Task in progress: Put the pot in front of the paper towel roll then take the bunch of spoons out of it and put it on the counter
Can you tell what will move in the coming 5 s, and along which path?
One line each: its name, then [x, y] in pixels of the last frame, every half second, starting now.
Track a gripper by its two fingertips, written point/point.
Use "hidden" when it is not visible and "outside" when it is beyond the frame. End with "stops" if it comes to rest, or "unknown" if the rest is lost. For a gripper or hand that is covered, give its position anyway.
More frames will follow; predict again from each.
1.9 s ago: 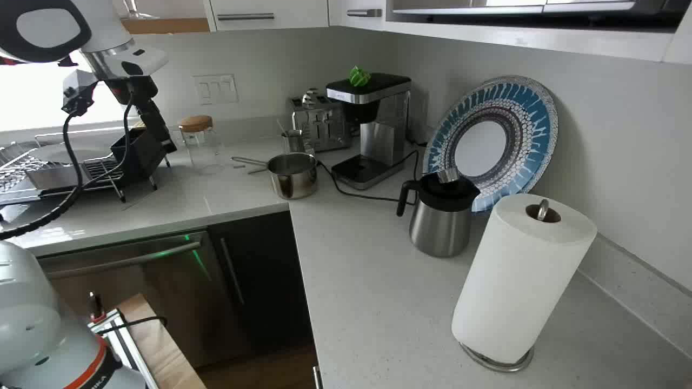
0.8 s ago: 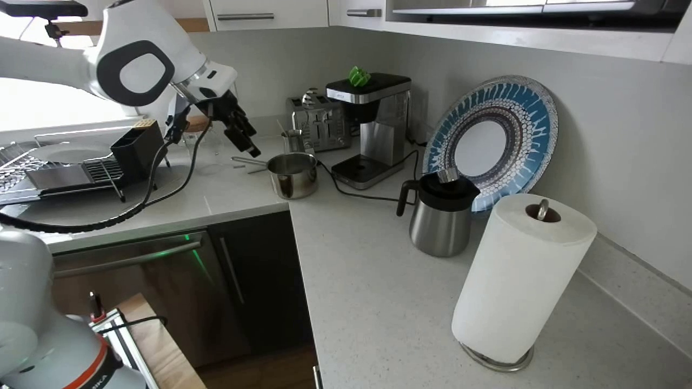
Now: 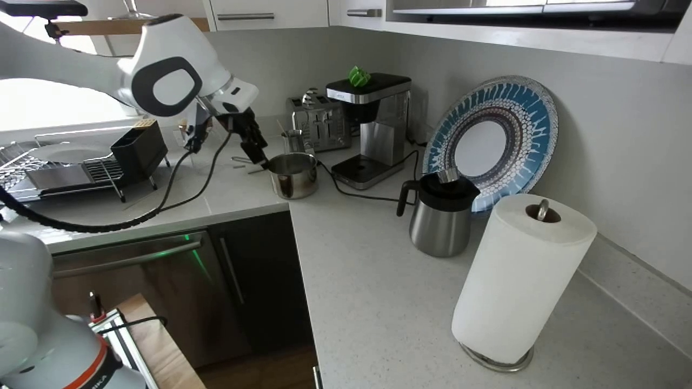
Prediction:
stainless steel pot: [290, 175] [290, 175] [290, 175] [289, 175] [288, 174] [289, 174] [302, 178] [304, 174] [319, 194] [332, 201] [344, 220]
gripper: [269, 167]/[265, 149] [289, 180]/[282, 162] [292, 180]/[284, 163] [296, 190]/[290, 174] [297, 188]/[295, 183] [295, 189]/[295, 187] [308, 192]/[308, 190] [309, 190]/[309, 188] [321, 213]/[321, 211] [331, 223]/[331, 221] [339, 245]/[339, 242]

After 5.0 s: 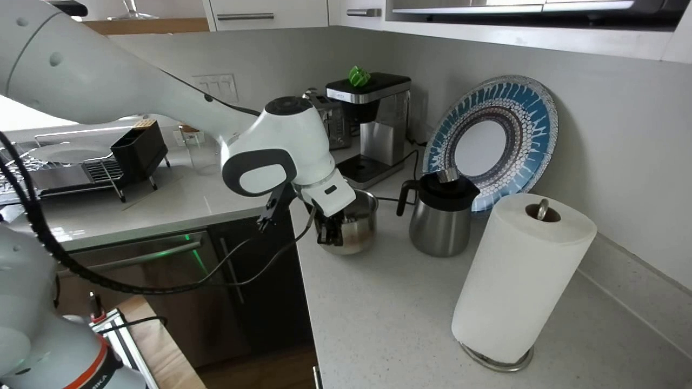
stainless steel pot: [344, 220] [357, 236] [375, 257] [390, 274] [397, 281] [404, 289] stops
bunch of metal measuring spoons: hidden [361, 240] [377, 259] [390, 275] [396, 281] [402, 288] [404, 293] stops
gripper: [339, 245]/[339, 242] [346, 266]/[347, 263] [353, 292]/[354, 288] [372, 309]/[374, 305] [383, 322]/[386, 318] [390, 324]/[404, 295] [402, 291]/[410, 248] [410, 296]/[407, 260] [418, 315]/[404, 281] [410, 323]/[395, 288] [411, 316]/[403, 296]

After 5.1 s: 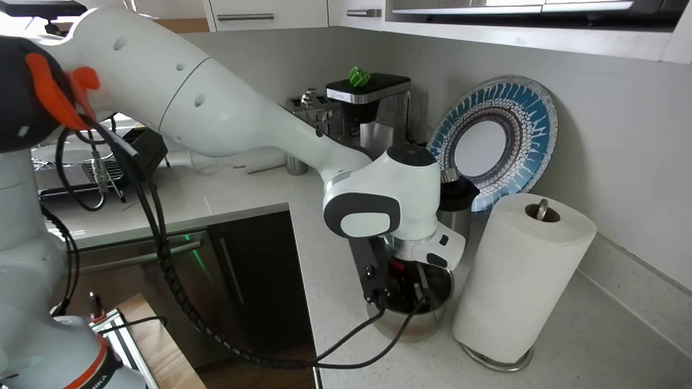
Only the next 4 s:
bunch of metal measuring spoons: [403, 296] [414, 279] [424, 262] [425, 251] [406, 251] [386, 251] [372, 253] stops
gripper: [412, 314]/[404, 297] [413, 307]/[412, 303] [421, 293]/[419, 290] [425, 244]/[423, 241] [416, 215]/[415, 212] [420, 164]/[419, 161] [393, 134]/[391, 132] [389, 137]/[381, 132] [348, 137]/[328, 128]

